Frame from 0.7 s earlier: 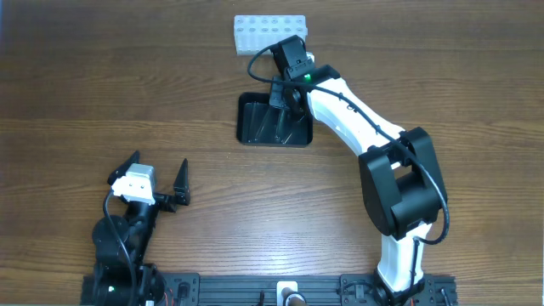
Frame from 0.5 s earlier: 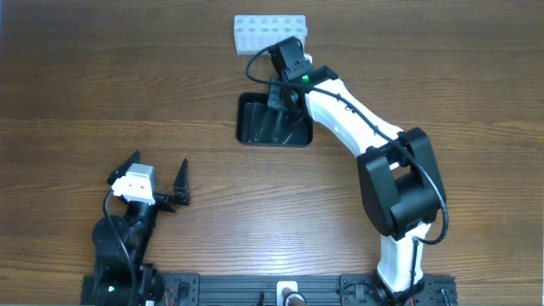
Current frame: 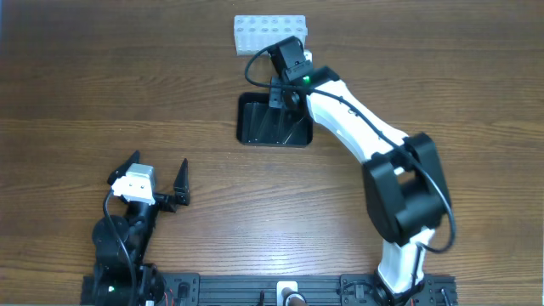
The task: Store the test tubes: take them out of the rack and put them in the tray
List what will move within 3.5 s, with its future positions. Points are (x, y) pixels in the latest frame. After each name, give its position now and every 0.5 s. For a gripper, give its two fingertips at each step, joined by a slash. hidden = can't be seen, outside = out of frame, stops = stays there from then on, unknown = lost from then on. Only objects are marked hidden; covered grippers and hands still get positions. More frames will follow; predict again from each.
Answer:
right gripper: (276, 114)/(298, 114) (356, 106)/(401, 110) (401, 120)/(458, 127) (394, 147)/(447, 156) (389, 148)/(442, 156) stops

